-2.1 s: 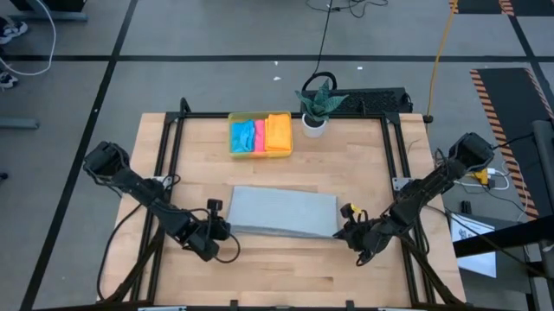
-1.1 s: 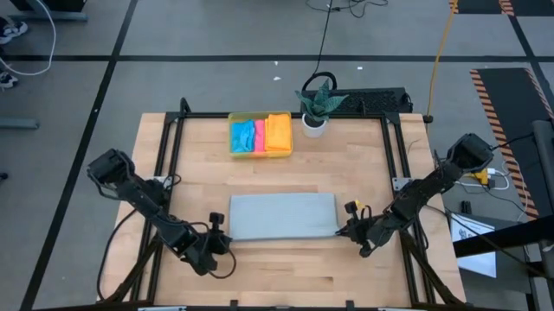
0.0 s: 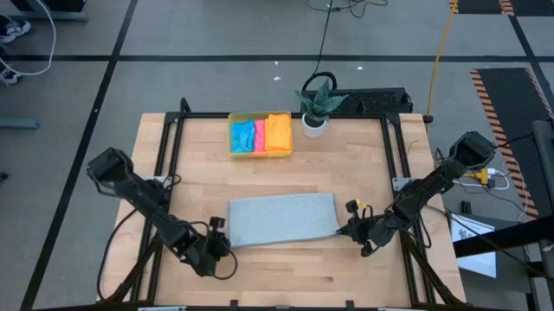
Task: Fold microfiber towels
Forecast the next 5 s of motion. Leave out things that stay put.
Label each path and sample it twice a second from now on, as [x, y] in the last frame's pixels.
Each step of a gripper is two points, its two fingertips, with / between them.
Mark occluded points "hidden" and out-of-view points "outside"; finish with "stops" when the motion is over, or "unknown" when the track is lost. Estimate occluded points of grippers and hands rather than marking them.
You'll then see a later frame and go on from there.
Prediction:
gray microfiber towel: [283, 219] [283, 217] [284, 216] [282, 215] [281, 214] [289, 216] [291, 218] [292, 207] [294, 208] [312, 197] [315, 194]
robot's left gripper: [231, 243]/[230, 250] [238, 221]/[238, 229] [234, 212]/[234, 219] [238, 210]/[239, 218] [227, 185]/[230, 191] [230, 196]/[234, 202] [244, 206]/[246, 213] [243, 223]/[245, 230] [255, 218]/[256, 225] [267, 243]/[266, 251] [287, 245]/[284, 252]
robot's right gripper: [336, 233]/[336, 233] [336, 233]/[336, 233] [339, 230]/[339, 230] [340, 237]/[337, 228] [324, 202]/[324, 202] [332, 190]/[332, 190] [327, 214]/[327, 214] [329, 185]/[329, 185] [322, 199]/[322, 199] [329, 171]/[329, 171] [325, 222]/[325, 222]

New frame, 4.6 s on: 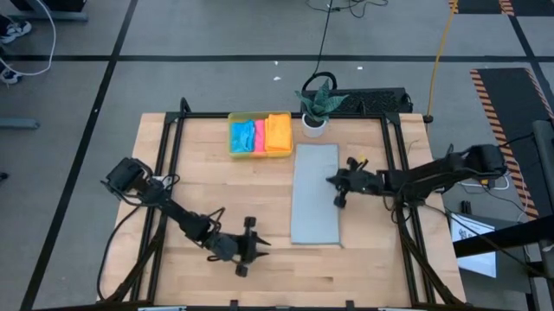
gray microfiber towel: [315, 194] [315, 194] [315, 195] [314, 196] [314, 197] [314, 197] [314, 203] [314, 208] [315, 204] [315, 201] [316, 197]
robot's left gripper: [270, 245]/[269, 253] [291, 240]/[287, 247] [296, 237]/[292, 243] [296, 244]/[296, 245] [298, 242]/[298, 244] [298, 242]/[298, 244] [297, 250]/[296, 252] [294, 238]/[293, 240] [295, 203]/[295, 204] [297, 192]/[297, 194] [294, 181]/[295, 183]
robot's right gripper: [326, 178]/[326, 178] [327, 229]/[327, 229] [330, 236]/[330, 236] [339, 246]/[337, 241] [339, 251]/[335, 244] [337, 240]/[336, 237] [336, 256]/[335, 256] [334, 249]/[334, 249] [337, 218]/[337, 218] [337, 200]/[337, 200] [338, 190]/[338, 190]

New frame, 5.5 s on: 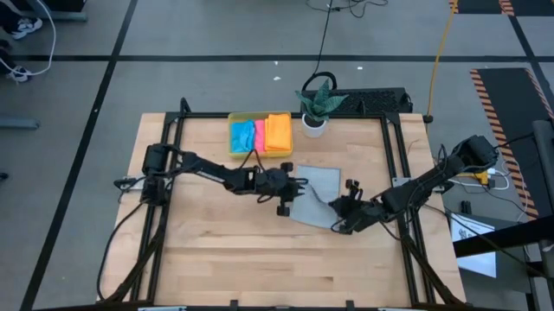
gray microfiber towel: [315, 198] [314, 198] [315, 197] [315, 195] [315, 191] [314, 190] [314, 189] [314, 189] [316, 187] [320, 184] [315, 204]
robot's left gripper: [304, 190]/[303, 193] [309, 192]/[304, 206] [301, 190]/[298, 198] [300, 185]/[300, 186] [300, 168]/[300, 168] [302, 168]/[302, 168] [302, 162]/[302, 164] [303, 163]/[304, 164] [303, 161]/[304, 165] [305, 170]/[306, 184] [296, 194]/[295, 203]
robot's right gripper: [329, 203]/[329, 203] [325, 217]/[325, 217] [326, 213]/[326, 213] [334, 192]/[334, 192] [341, 173]/[341, 173] [336, 177]/[336, 177] [334, 179]/[334, 179] [342, 169]/[342, 169] [342, 165]/[342, 165] [341, 166]/[346, 161] [328, 205]/[329, 201]

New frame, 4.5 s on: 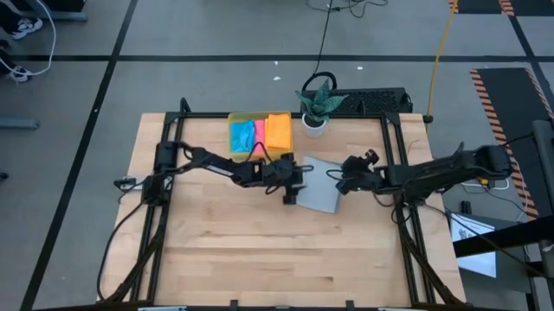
gray microfiber towel: [320, 184] [315, 204] [311, 220] [311, 221] [311, 220] [311, 219] [311, 218] [311, 218] [311, 217] [311, 224] [309, 232]
robot's left gripper: [305, 170]/[306, 184] [296, 194]/[295, 203] [290, 232]/[289, 240] [301, 199]/[303, 206] [297, 196]/[298, 203] [291, 192]/[293, 199] [293, 210]/[293, 218] [295, 251]/[291, 257] [297, 233]/[293, 244] [291, 248]/[290, 250] [289, 249]/[289, 251]
robot's right gripper: [341, 166]/[346, 161] [328, 205]/[329, 201] [328, 237]/[328, 237] [328, 234]/[328, 234] [329, 242]/[327, 235] [329, 202]/[330, 200] [327, 215]/[327, 212] [335, 249]/[331, 241] [333, 243]/[331, 238] [330, 247]/[330, 247] [329, 253]/[329, 253]

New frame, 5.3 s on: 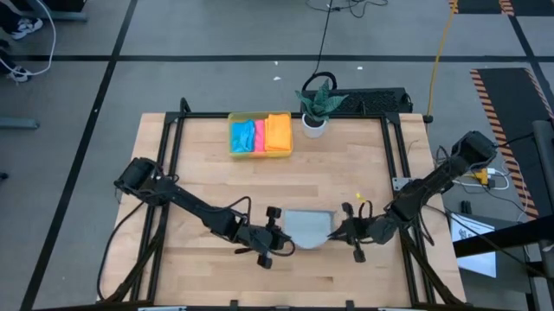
gray microfiber towel: [308, 228] [309, 222] [313, 217] [316, 213] [315, 212] [315, 211] [313, 210] [312, 208] [308, 207] [307, 207] [299, 210]
robot's left gripper: [290, 239]/[290, 240] [291, 207]/[291, 208] [295, 203]/[296, 205] [296, 197]/[297, 204] [304, 201]/[305, 208] [302, 199]/[304, 207] [299, 198]/[301, 206] [293, 199]/[295, 207] [283, 200]/[286, 207] [291, 195]/[294, 202] [282, 199]/[284, 206]
robot's right gripper: [328, 240]/[328, 239] [327, 217]/[327, 217] [334, 211]/[334, 211] [336, 206]/[336, 206] [333, 200]/[333, 199] [324, 209]/[324, 209] [327, 196]/[327, 196] [326, 188]/[329, 181] [321, 198]/[322, 195] [320, 193]/[321, 192] [325, 217]/[325, 216]

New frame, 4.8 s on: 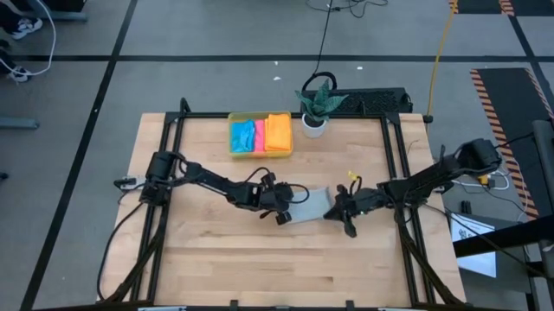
gray microfiber towel: [307, 206] [287, 218] [287, 219] [287, 219] [288, 216] [290, 211] stops
robot's left gripper: [287, 193]/[289, 200] [268, 209]/[270, 216] [266, 225]/[265, 233] [275, 243]/[268, 252] [276, 225]/[271, 234] [275, 212]/[272, 218] [273, 215]/[273, 216] [276, 214]/[276, 216] [279, 213]/[278, 216] [280, 212]/[279, 222] [281, 206]/[283, 226]
robot's right gripper: [322, 216]/[322, 215] [315, 199]/[315, 198] [313, 198]/[313, 197] [314, 200]/[314, 200] [314, 201]/[314, 200] [314, 201]/[314, 200] [313, 216]/[313, 215] [306, 229]/[304, 222] [291, 221]/[291, 210] [292, 215]/[292, 214] [292, 212]/[292, 211]

